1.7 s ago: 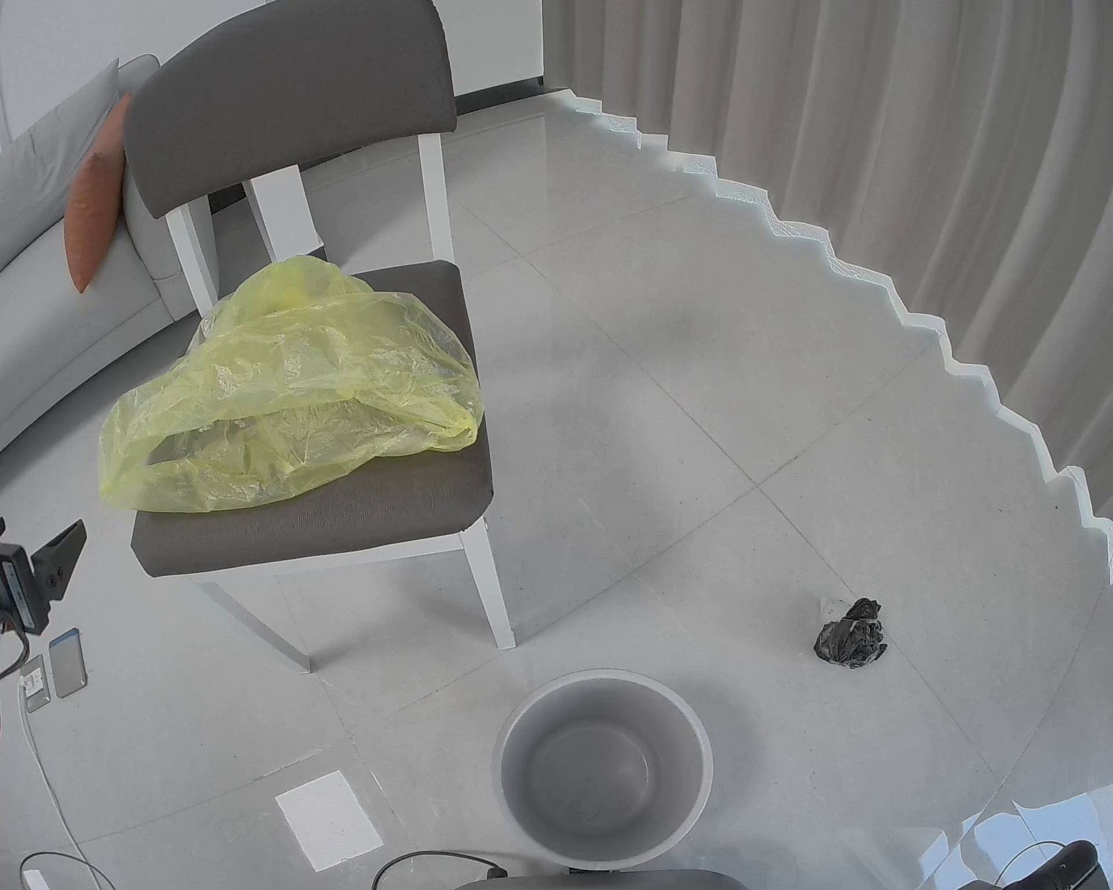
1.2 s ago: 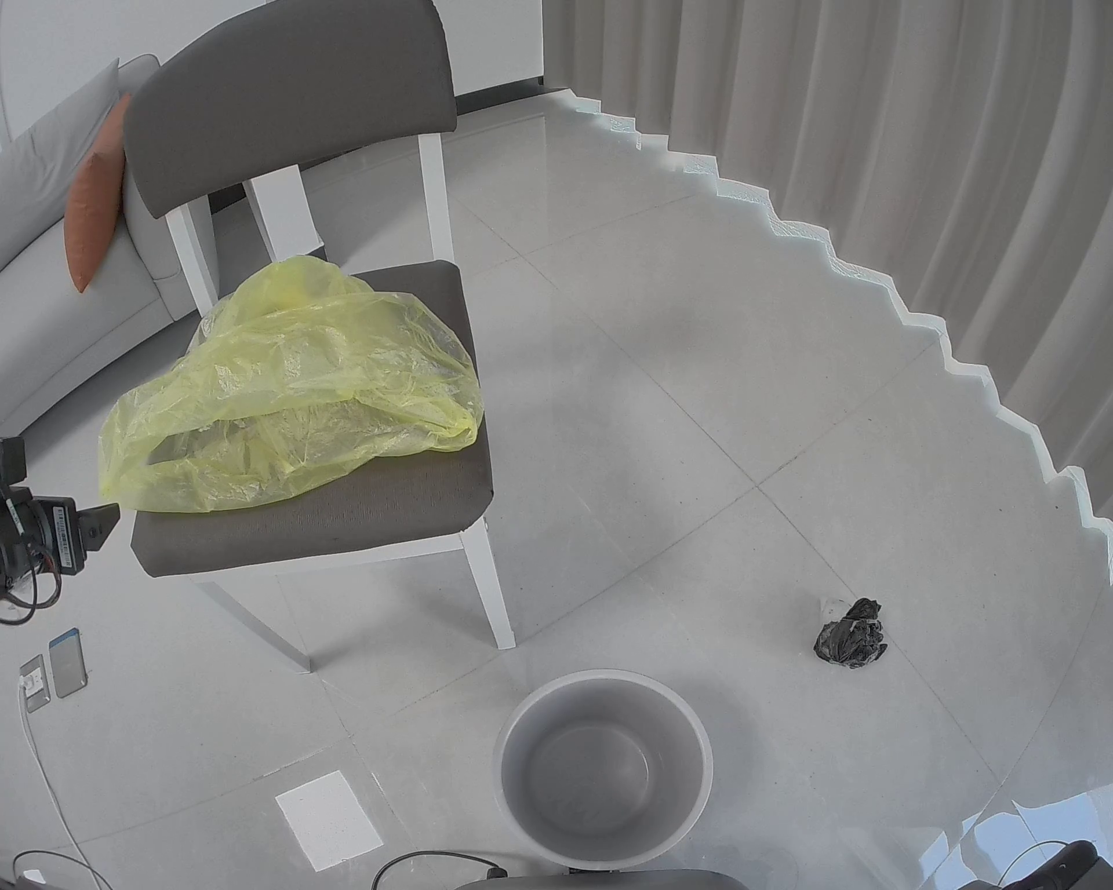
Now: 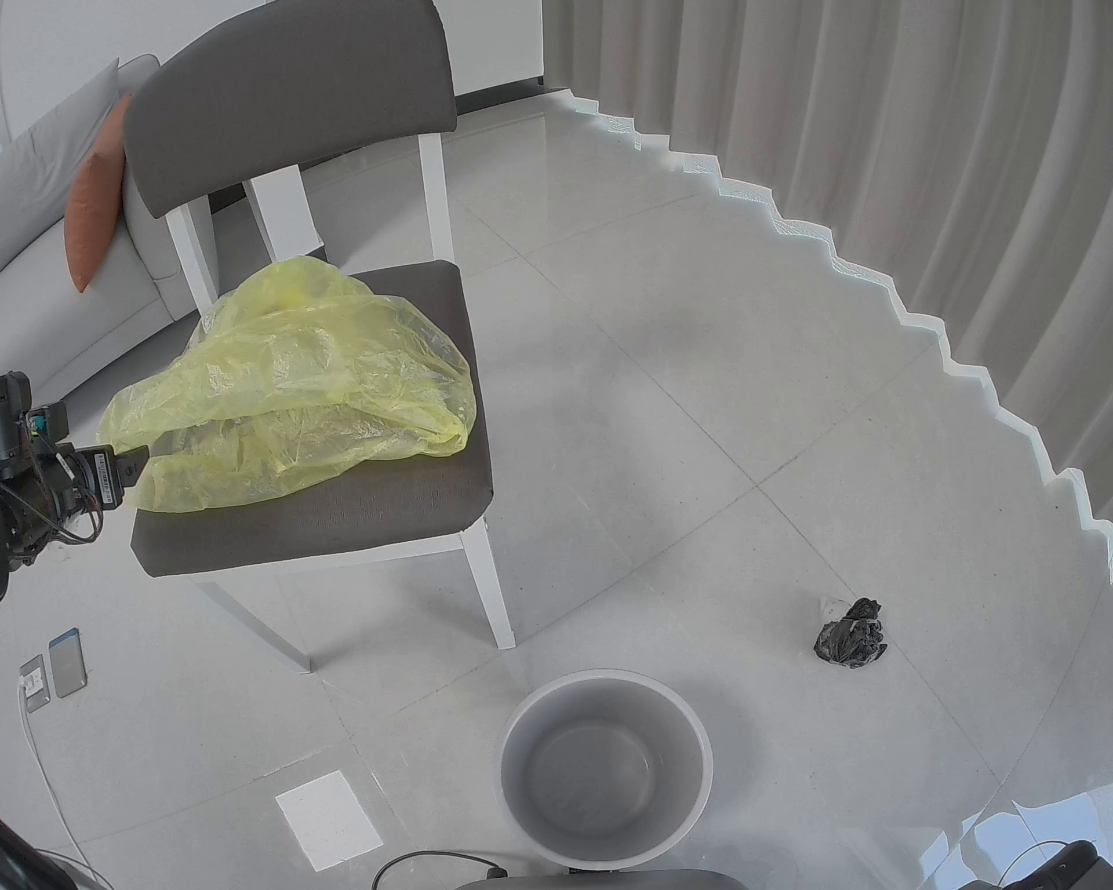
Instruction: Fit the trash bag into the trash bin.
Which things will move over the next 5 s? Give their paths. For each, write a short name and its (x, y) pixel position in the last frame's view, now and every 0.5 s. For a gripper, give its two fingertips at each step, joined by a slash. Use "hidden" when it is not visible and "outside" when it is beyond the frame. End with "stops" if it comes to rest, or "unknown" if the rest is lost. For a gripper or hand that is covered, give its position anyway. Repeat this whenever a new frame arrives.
yellow plastic trash bag: (292, 395) (292, 393) (289, 393) (294, 383) (299, 388) (350, 431) (463, 456) (516, 421) (511, 418) (506, 415) (502, 401)
robot's left gripper: (76, 466)/(145, 459) (81, 465)/(144, 451) (109, 460)/(128, 456) (120, 422)/(124, 421) (169, 354)/(173, 356) (163, 316)/(164, 323) (279, 331)/(280, 341) (321, 287)/(323, 296) (317, 253)/(319, 261) (311, 228)/(313, 235) (307, 215)/(309, 223)
robot's right gripper: outside outside outside outside outside (991, 425)/(1032, 398) (900, 386)/(954, 366) (866, 474)/(920, 435) (926, 543)/(965, 475) (874, 587)/(922, 502) (843, 649)/(895, 555)

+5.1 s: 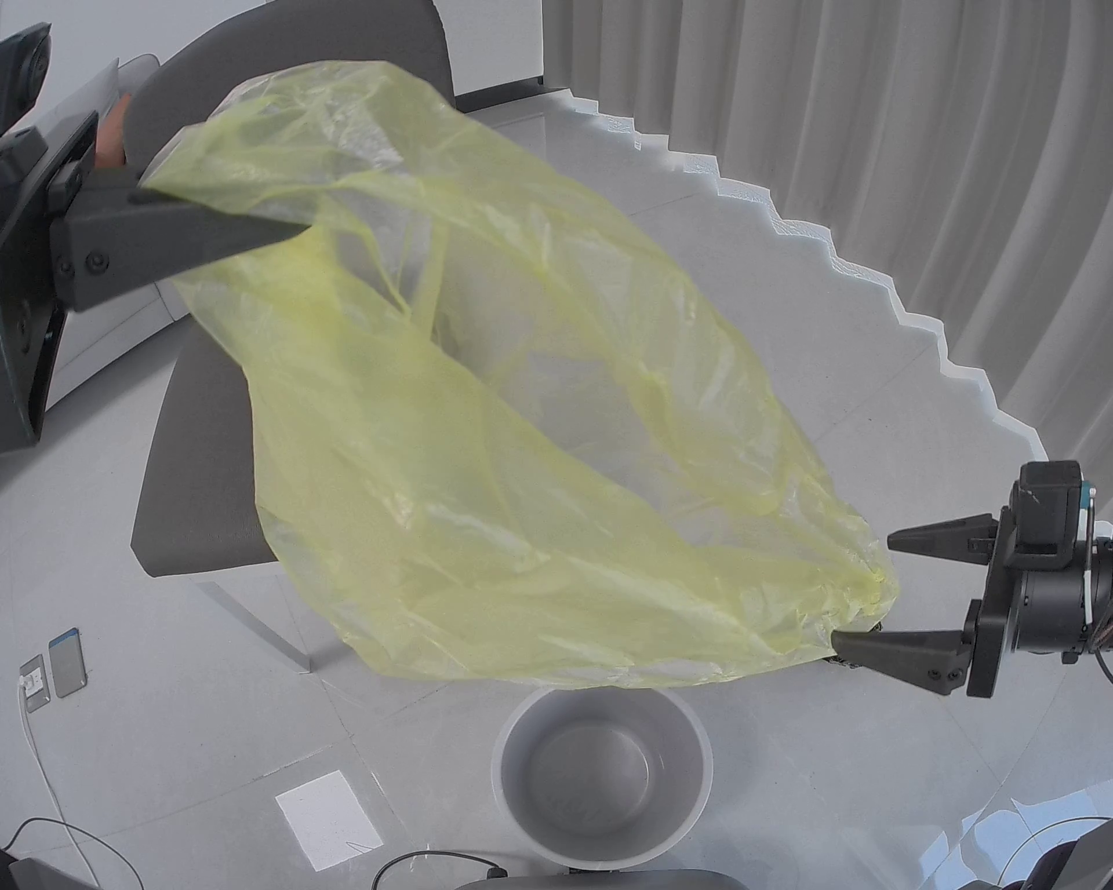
yellow plastic trash bag: (501, 396) (490, 396) (496, 374) (487, 391) (478, 400) (492, 400) (509, 421) (528, 475) (560, 643) (589, 726) (597, 727)
robot's left gripper: (305, 211)/(307, 219) (299, 207)/(301, 214) (299, 206)/(301, 213) (298, 180)/(299, 186) (297, 164)/(299, 170) (298, 154)/(299, 160) (301, 151)/(303, 156) (329, 316)/(334, 320) (325, 616)/(330, 619) (406, 682)/(411, 684) (443, 720)/(448, 722)
robot's right gripper: (839, 634)/(892, 542) (837, 562)/(892, 482) (838, 505)/(893, 434) (802, 552)/(863, 479) (792, 618)/(852, 534) (781, 628)/(842, 538) (812, 579)/(815, 575) (817, 565)/(821, 561) (830, 610)/(833, 606) (804, 673)/(808, 670) (782, 707)/(786, 704)

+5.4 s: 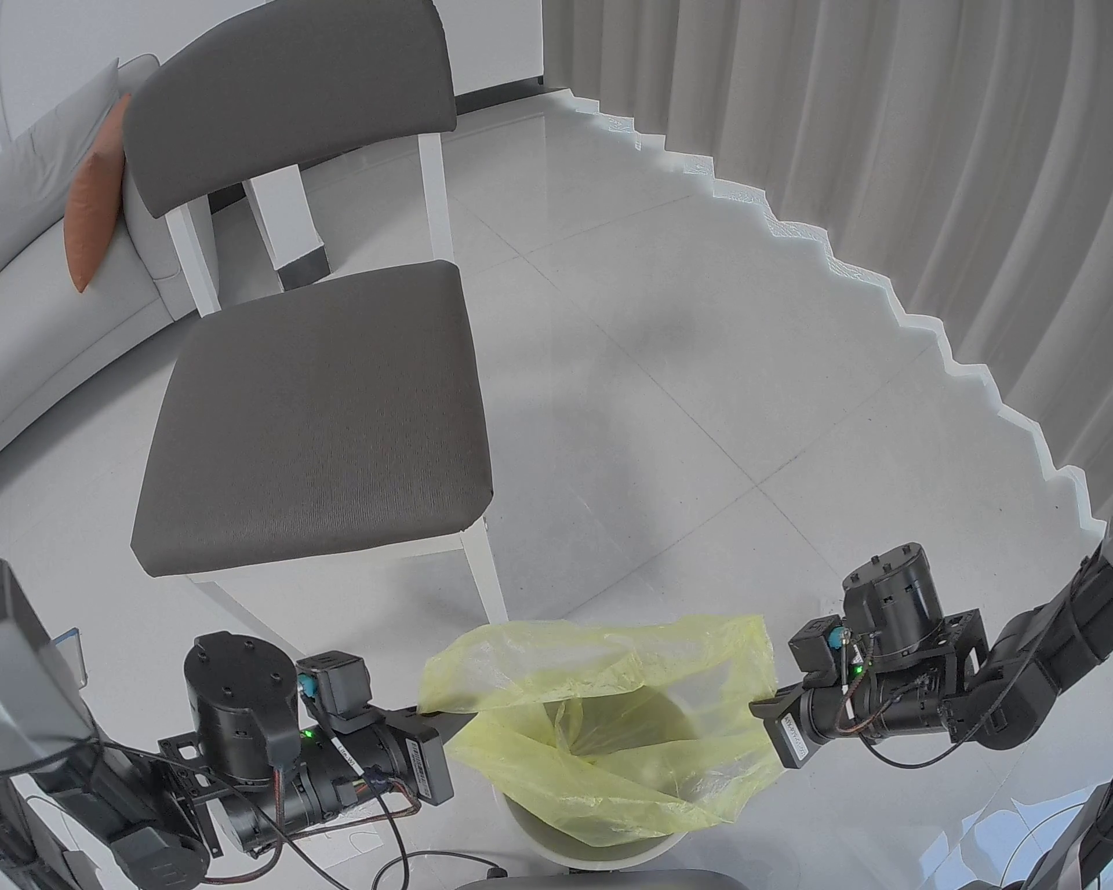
yellow plastic trash bag: (605, 721) (595, 756) (589, 767) (581, 763) (584, 764) (588, 761) (589, 758) (593, 757) (595, 753) (596, 744) (602, 756)
robot's left gripper: (471, 707)/(476, 708) (460, 751)/(464, 753) (458, 767)/(462, 769) (440, 765)/(444, 766) (445, 757)/(449, 758) (440, 742)/(444, 743) (446, 756)/(450, 757) (449, 764)/(452, 765) (458, 734)/(462, 736) (460, 719)/(464, 720) (468, 727)/(472, 728)
robot's right gripper: (755, 705)/(758, 702) (735, 738)/(739, 735) (732, 753)/(735, 750) (701, 777)/(746, 734) (680, 756)/(747, 687) (623, 731)/(688, 659) (641, 711)/(705, 637) (641, 694)/(702, 628) (680, 658)/(683, 654) (668, 658)/(671, 655) (686, 665)/(690, 660)

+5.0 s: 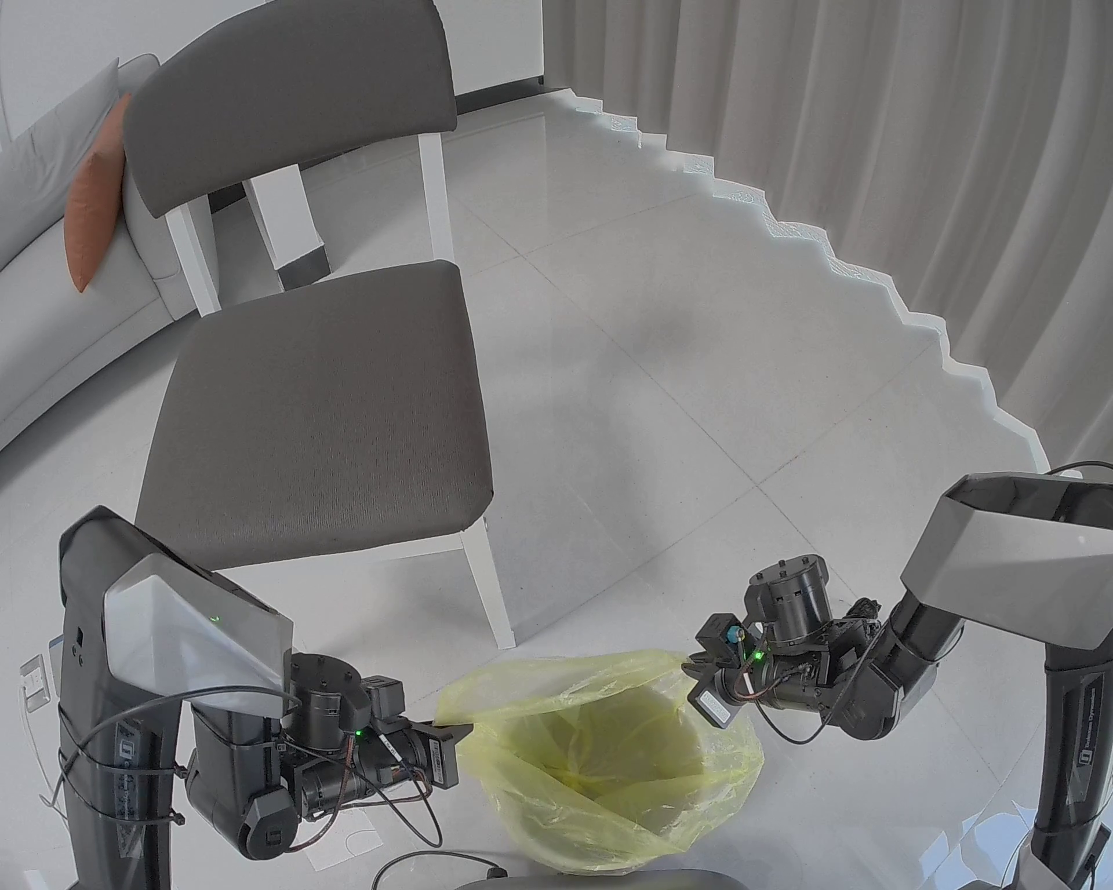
robot's left gripper: (468, 727)/(472, 728) (463, 758)/(467, 759) (413, 773)/(490, 793) (394, 754)/(472, 773) (376, 713)/(450, 737) (359, 715)/(431, 737) (375, 721)/(446, 744) (352, 715)/(425, 741) (366, 750)/(440, 782) (408, 736)/(479, 770) (399, 733)/(472, 767)
robot's right gripper: (686, 665)/(690, 660) (667, 697)/(724, 625) (648, 745)/(704, 664) (681, 730)/(738, 658) (696, 721)/(753, 654) (721, 723)/(774, 660) (727, 737)/(778, 674) (727, 741)/(779, 678) (726, 738)/(778, 674) (729, 743)/(780, 679) (741, 747)/(792, 683)

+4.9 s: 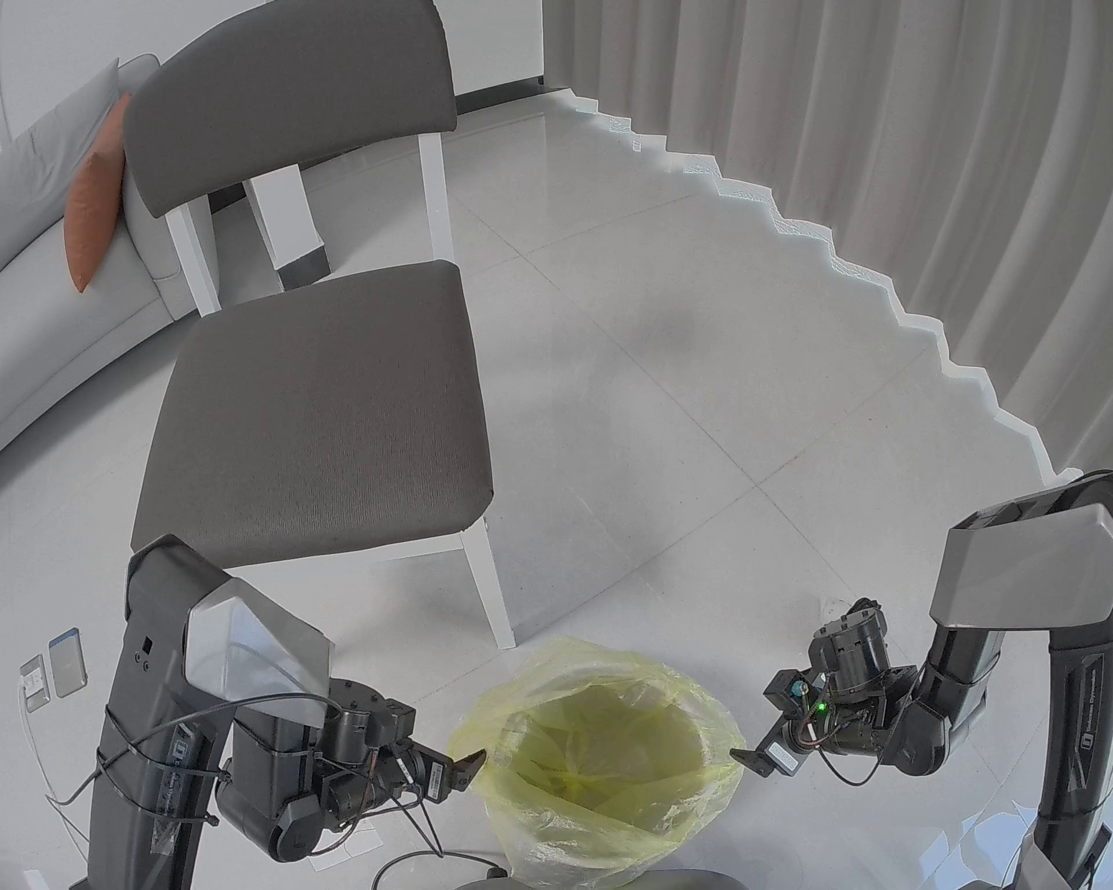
robot's left gripper: (410, 726)/(483, 759) (382, 729)/(458, 757) (402, 700)/(478, 725) (431, 676)/(503, 701) (438, 676)/(509, 698) (413, 667)/(487, 685) (383, 669)/(457, 688) (376, 730)/(451, 757) (387, 734)/(460, 763) (409, 714)/(478, 746) (435, 688)/(504, 721)
robot's right gripper: (735, 749)/(786, 684) (752, 734)/(806, 669) (725, 689)/(783, 620) (724, 693)/(782, 624) (725, 695)/(783, 627) (726, 701)/(782, 634) (713, 715)/(764, 653) (695, 714)/(743, 654) (710, 713)/(760, 649) (731, 674)/(785, 605) (747, 643)/(805, 573)

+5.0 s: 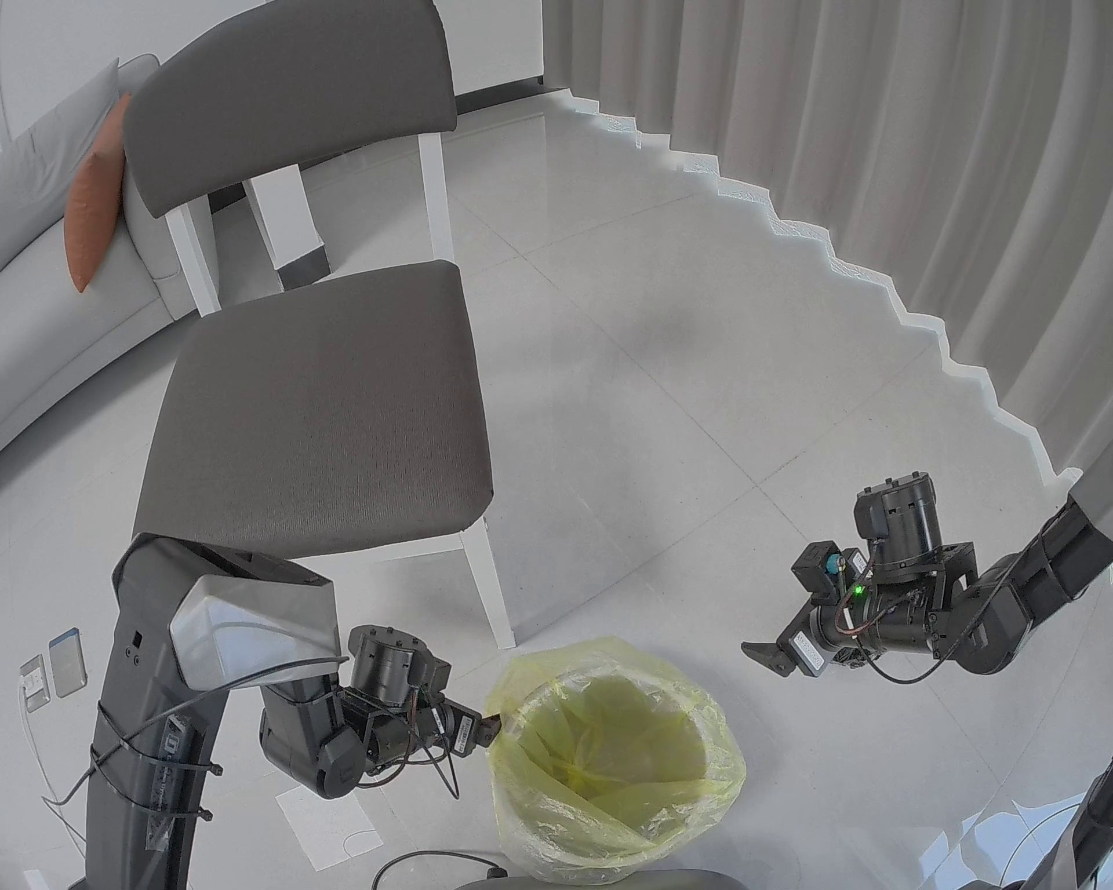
yellow plastic trash bag: (610, 760) (609, 756) (607, 752) (606, 723) (603, 701) (603, 701) (603, 701) (602, 703) (598, 711) stops
robot's left gripper: (435, 688)/(504, 721) (381, 672)/(452, 702) (361, 677)/(434, 710) (362, 655)/(436, 684) (346, 616)/(424, 643) (323, 590)/(405, 611) (315, 588)/(396, 606) (309, 591)/(391, 609) (295, 593)/(376, 609) (290, 587)/(371, 602) (282, 576)/(364, 590)
robot's right gripper: (747, 643)/(805, 573) (788, 622)/(847, 561) (809, 627)/(868, 570) (775, 638)/(835, 573) (654, 724)/(712, 638) (582, 780)/(630, 696) (578, 774)/(624, 698) (598, 764)/(600, 760) (579, 815)/(581, 811) (585, 830)/(587, 826) (566, 860)/(602, 783)

